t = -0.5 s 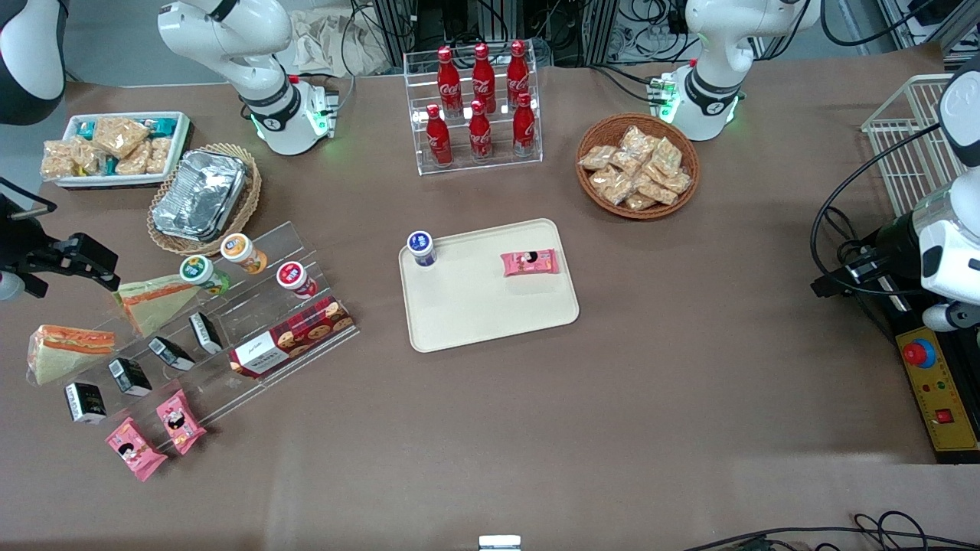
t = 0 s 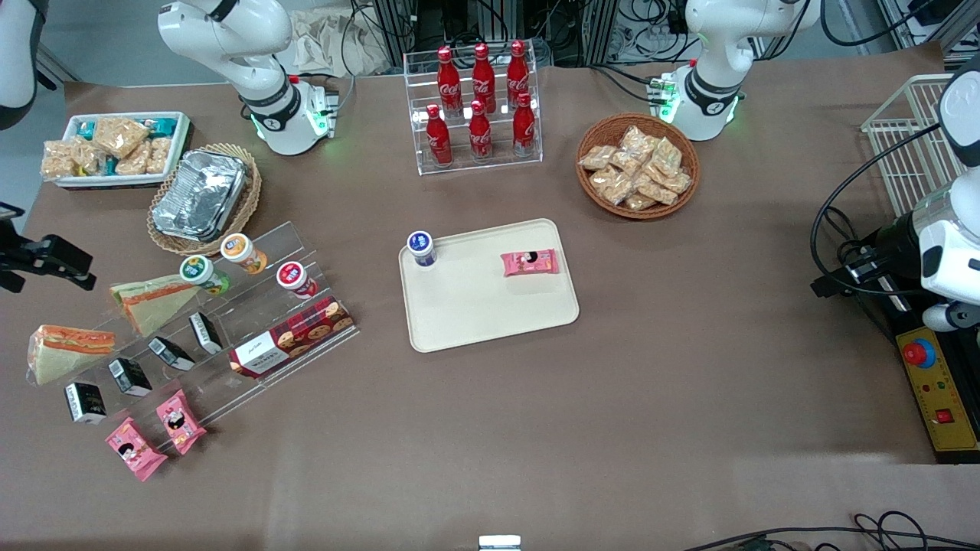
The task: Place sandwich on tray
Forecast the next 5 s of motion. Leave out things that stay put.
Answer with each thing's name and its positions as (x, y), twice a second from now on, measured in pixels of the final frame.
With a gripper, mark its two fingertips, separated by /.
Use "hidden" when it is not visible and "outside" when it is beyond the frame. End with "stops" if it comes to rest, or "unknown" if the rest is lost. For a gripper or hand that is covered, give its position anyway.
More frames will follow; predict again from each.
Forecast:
wrapped triangular sandwich: (67, 350) (67, 350) (67, 350) (67, 350) (67, 350) (67, 351) (67, 352) (67, 354) (60, 351) (42, 346) (72, 342)
gripper: (28, 286)/(94, 284) (3, 278)/(55, 297) (10, 288)/(39, 325) outside/(19, 356) (11, 332)/(26, 371) (25, 343)/(38, 381) (38, 351)/(47, 373) (43, 359)/(46, 366) (39, 359)/(42, 364) (17, 353)/(20, 358) (21, 355)/(24, 360)

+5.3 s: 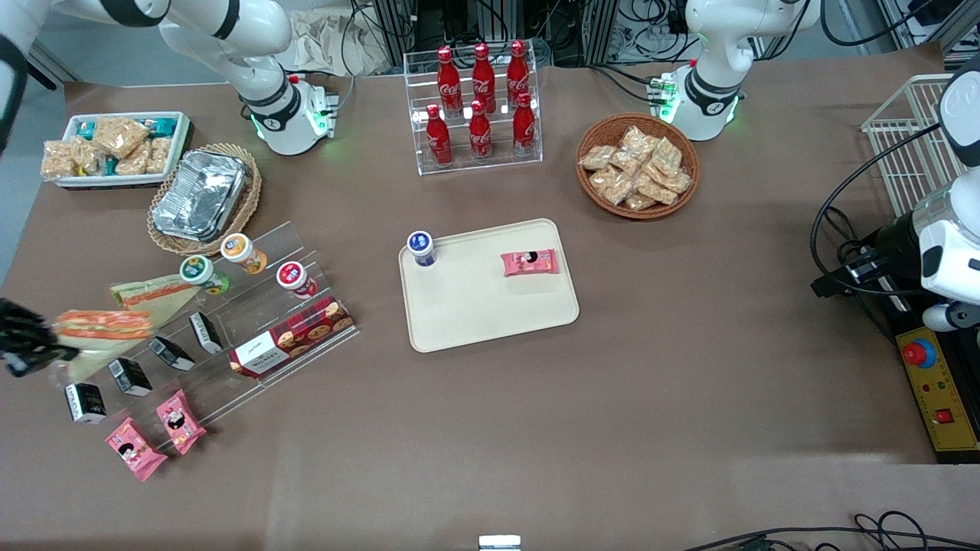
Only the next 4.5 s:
wrapped triangular sandwich: (100, 340) (250, 312) (395, 287) (445, 299) (479, 302) (487, 303) stops
gripper: (70, 349)/(72, 355) (219, 322)/(222, 328) (374, 297)/(377, 303) (426, 309)/(429, 314) (463, 306)/(465, 311) (478, 308)/(480, 313) (485, 302)/(489, 312) (474, 297)/(490, 331) (427, 256)/(461, 287) (291, 246)/(347, 253)

